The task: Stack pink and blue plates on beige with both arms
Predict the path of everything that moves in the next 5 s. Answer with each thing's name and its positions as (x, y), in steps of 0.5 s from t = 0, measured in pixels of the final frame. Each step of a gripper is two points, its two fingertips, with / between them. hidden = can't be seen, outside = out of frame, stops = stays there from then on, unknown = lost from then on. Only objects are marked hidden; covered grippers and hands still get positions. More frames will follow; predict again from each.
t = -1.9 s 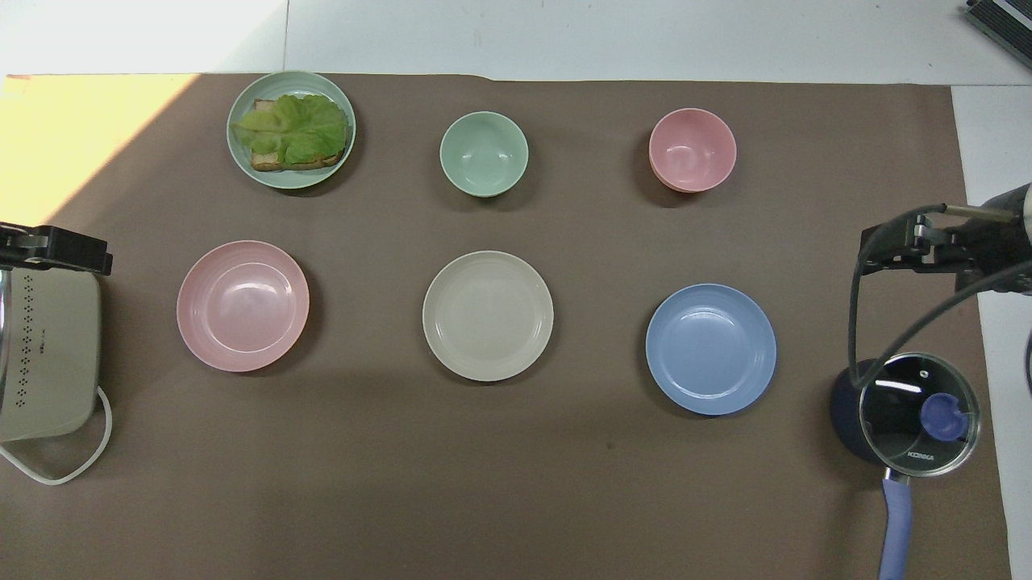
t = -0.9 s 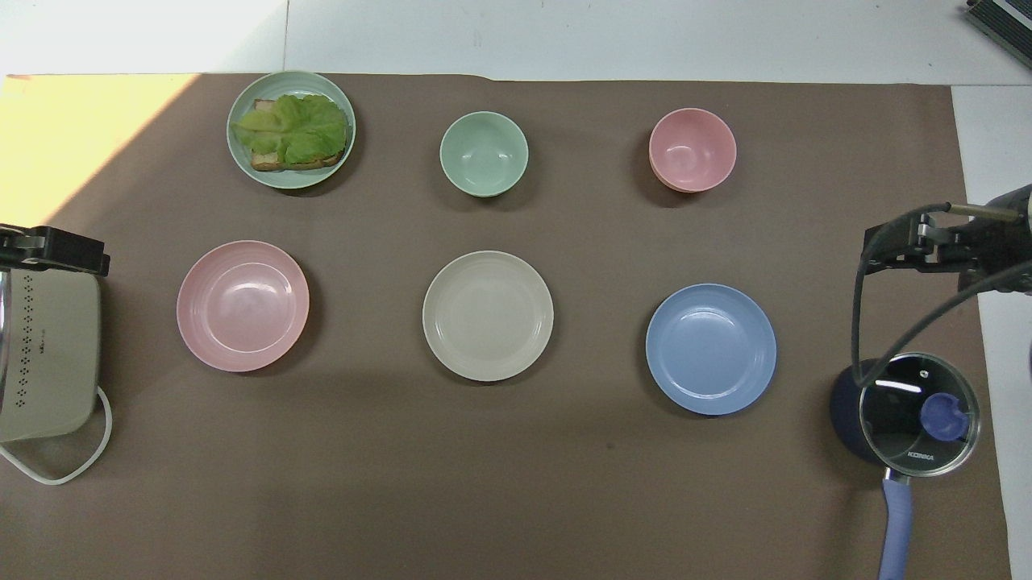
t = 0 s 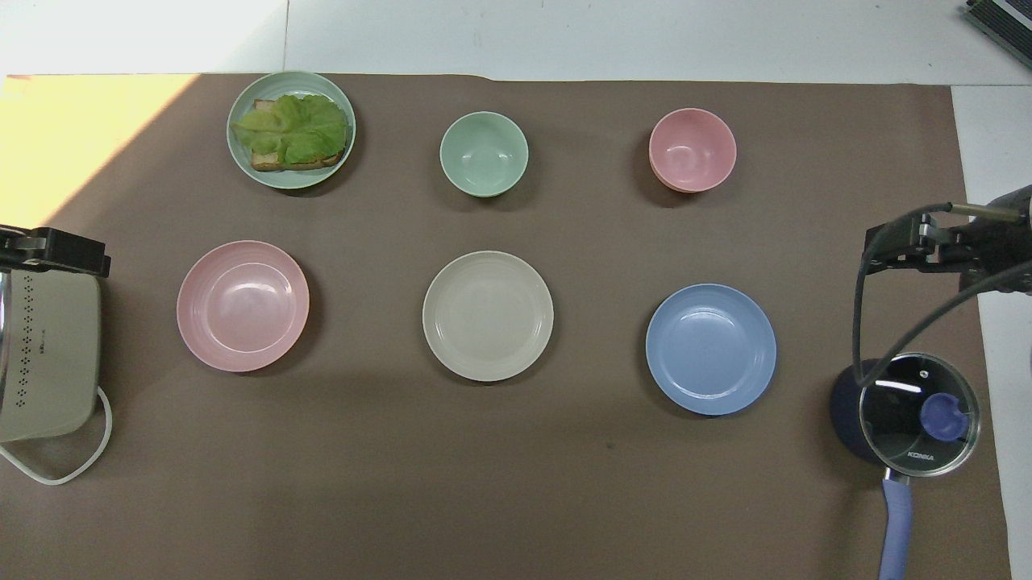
pink plate: (243, 304) (243, 304) (243, 304) (243, 304) (243, 304) (246, 310) (252, 312) (367, 299) (468, 298) (487, 313) (487, 314)
robot's left gripper: (99, 266)/(7, 263) (112, 277)/(24, 275) (126, 283)/(46, 284) (183, 298)/(120, 301) (204, 317)/(146, 322) (197, 327)/(174, 329) (174, 319)/(171, 320) (313, 316)/(310, 317) (422, 316)/(420, 317) (429, 303)/(396, 314) (301, 244)/(240, 262)

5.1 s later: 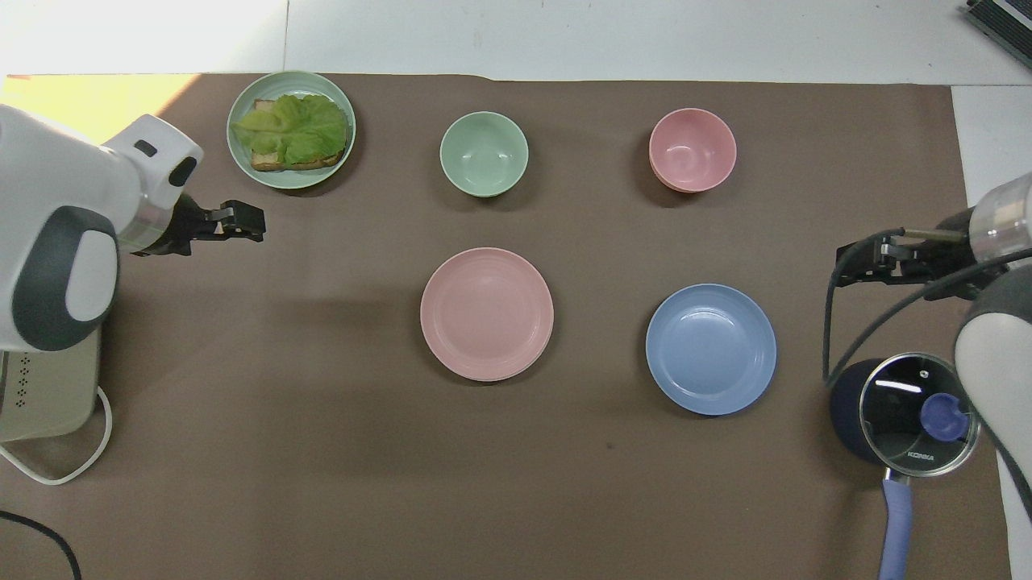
blue plate: (711, 348) (711, 348) (708, 346) (699, 339) (658, 315) (578, 298) (506, 311) (490, 313) stops
robot's left gripper: (257, 233)/(191, 246) (134, 225)/(45, 233) (120, 235)/(30, 244) stops
robot's right gripper: (931, 290)/(846, 277) (825, 322)/(761, 316) (798, 353)/(746, 346) (766, 355)/(753, 352) (750, 335)/(748, 335) (658, 318)/(655, 317) (574, 329)/(571, 329) (557, 331)/(544, 328) (599, 327)/(543, 312) (778, 304)/(709, 279) (944, 292)/(857, 270)

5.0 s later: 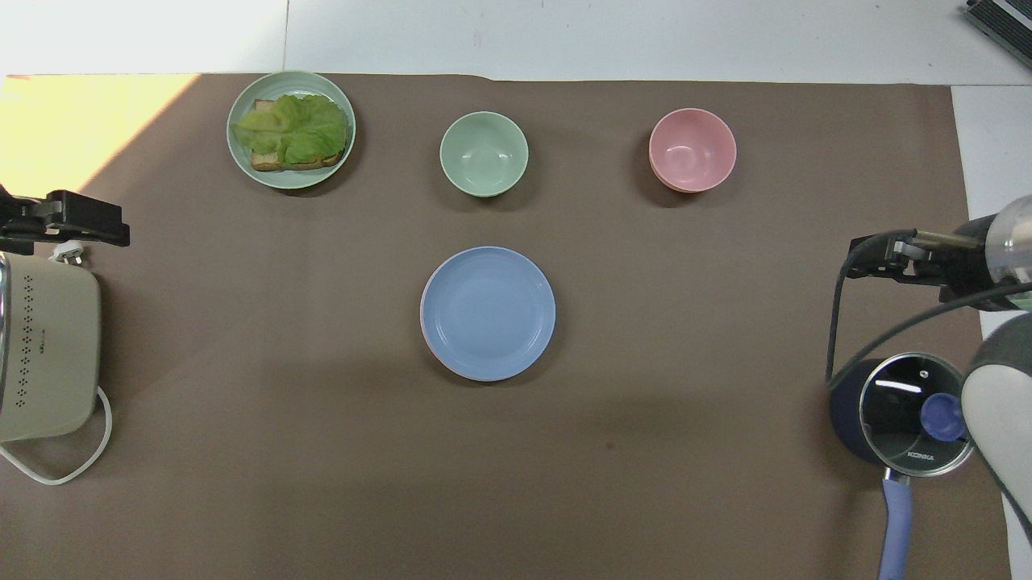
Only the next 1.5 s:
robot's right gripper: (942, 292)/(855, 270) (987, 280)/(890, 266) (977, 277)/(881, 265) (971, 285)/(876, 272)

